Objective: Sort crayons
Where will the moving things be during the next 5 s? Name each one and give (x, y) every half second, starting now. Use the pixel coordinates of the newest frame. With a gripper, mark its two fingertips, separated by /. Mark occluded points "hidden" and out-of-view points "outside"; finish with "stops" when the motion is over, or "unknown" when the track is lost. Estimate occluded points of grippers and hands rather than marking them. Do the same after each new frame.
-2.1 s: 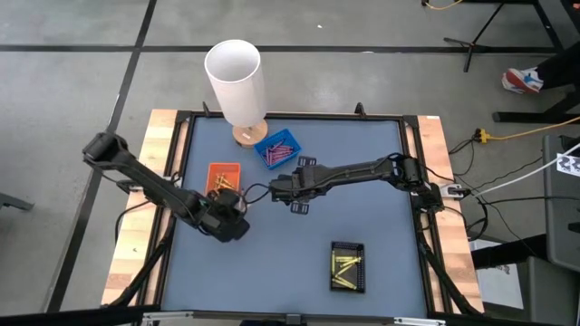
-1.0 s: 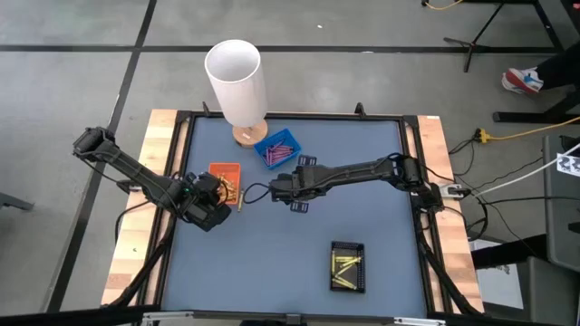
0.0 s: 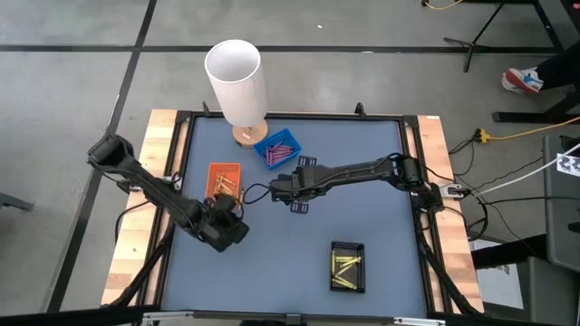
yellow crayon: (240, 201) (240, 201) (240, 201) (240, 201) (240, 201) (241, 201) (244, 203) (256, 207) (281, 216) (308, 235) (336, 256)
robot's left gripper: (237, 216)/(242, 220) (238, 215)/(242, 217) (240, 207)/(244, 209) (239, 207)/(244, 210) (239, 208)/(244, 210) (240, 209)/(242, 210) (241, 210)/(242, 210) (247, 215)/(248, 216) (270, 221)/(270, 221) (304, 234)/(304, 235) (328, 252)/(328, 253)
robot's right gripper: (299, 187)/(301, 176) (299, 187)/(301, 176) (299, 187)/(301, 176) (299, 187)/(301, 176) (299, 187)/(301, 176) (301, 187)/(303, 176) (310, 183)/(312, 171) (317, 178)/(319, 166) (331, 176)/(332, 164) (341, 166)/(345, 153) (344, 163)/(348, 150)

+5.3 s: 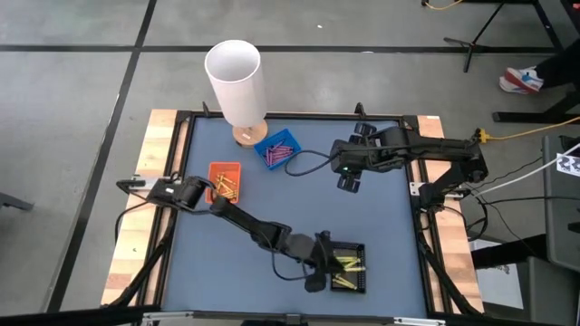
robot's left gripper: (344, 270)/(344, 271) (346, 267)/(346, 270) (345, 253)/(345, 257) (327, 200)/(327, 200) (245, 154)/(245, 154) (220, 162)/(220, 162) (221, 168)/(221, 168) (222, 171)/(222, 171) (227, 177)/(227, 177) (230, 182)/(230, 182) (231, 180)/(231, 180)
robot's right gripper: (341, 163)/(345, 150) (341, 163)/(345, 150) (348, 160)/(352, 147) (367, 153)/(373, 140) (377, 158)/(380, 149) (376, 170)/(376, 169) (370, 182)/(370, 182) (363, 188)/(363, 188) stops

